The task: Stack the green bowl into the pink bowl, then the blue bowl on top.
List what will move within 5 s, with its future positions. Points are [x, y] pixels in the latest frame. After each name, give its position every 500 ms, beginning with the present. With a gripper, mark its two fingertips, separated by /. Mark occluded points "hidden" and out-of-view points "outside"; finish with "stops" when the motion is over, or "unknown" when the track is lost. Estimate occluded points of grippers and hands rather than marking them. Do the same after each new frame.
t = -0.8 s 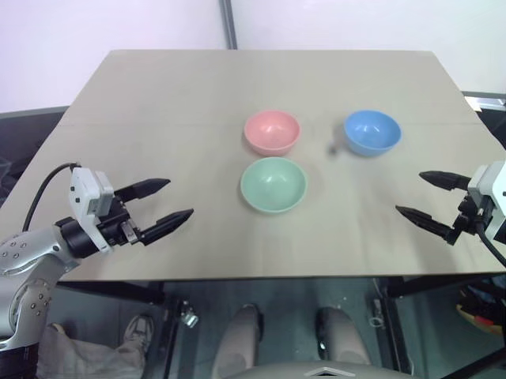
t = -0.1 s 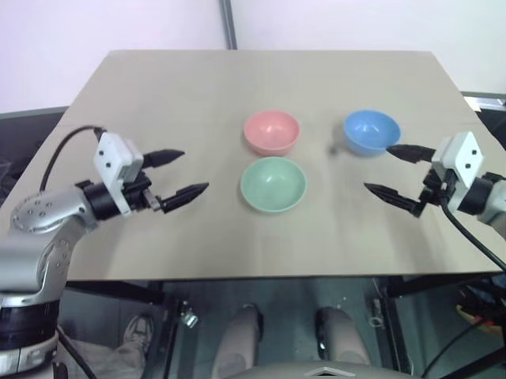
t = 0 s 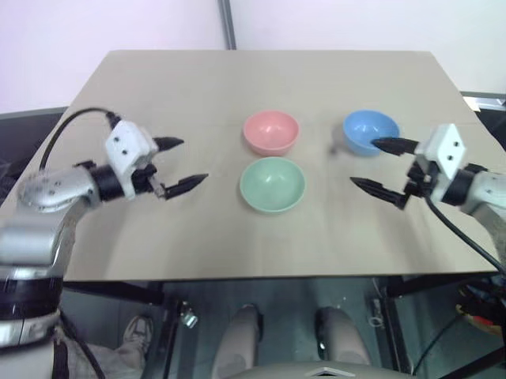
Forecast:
pink bowl: [271, 132] [271, 132] [271, 132] [239, 150] [219, 189] [241, 208] [264, 190] [265, 200] [265, 200] [265, 200] [264, 195]
green bowl: [273, 185] [273, 185] [273, 185] [270, 188] [273, 190] [295, 180] [316, 166] [316, 166] [319, 166] [316, 148] [283, 163]
blue bowl: [372, 132] [372, 132] [372, 132] [366, 131] [363, 130] stops
left gripper: [184, 141]/[209, 174] [223, 135]/[225, 160] [261, 129]/[242, 145] [223, 155]/[215, 162] [198, 199]/[194, 206] [216, 221]/[212, 228] [241, 190]/[229, 208] [228, 182]/[218, 221] [205, 185]/[208, 231] [195, 189]/[200, 234] [192, 185]/[198, 227]
right gripper: [371, 142]/[349, 178] [370, 143]/[347, 180] [368, 144]/[345, 182] [370, 142]/[345, 178] [367, 140]/[343, 175] [371, 140]/[346, 174] [376, 143]/[349, 177] [359, 155]/[340, 190] [331, 175]/[325, 204] [315, 174]/[310, 189] [293, 166]/[289, 189]

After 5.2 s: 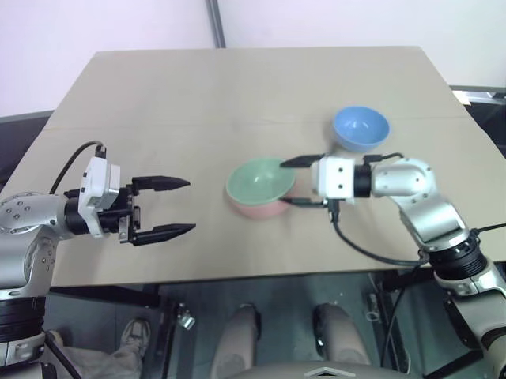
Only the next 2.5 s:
pink bowl: [263, 192] [263, 200] [263, 202] [265, 199] [270, 201] [267, 197]
green bowl: [260, 184] [263, 195] [263, 197] [266, 195] [271, 196] [268, 193]
blue bowl: [361, 130] [360, 127] [360, 117] [288, 171] [275, 195] [268, 188]
left gripper: [191, 183]/[196, 225] [193, 185]/[199, 227] [194, 190]/[201, 231] [192, 188]/[200, 229] [194, 196]/[203, 233] [191, 192]/[202, 227]
right gripper: [279, 165]/[278, 199] [345, 118]/[334, 144] [348, 135]/[341, 146] [286, 171]/[282, 195] [301, 136]/[290, 178] [305, 166]/[293, 201]

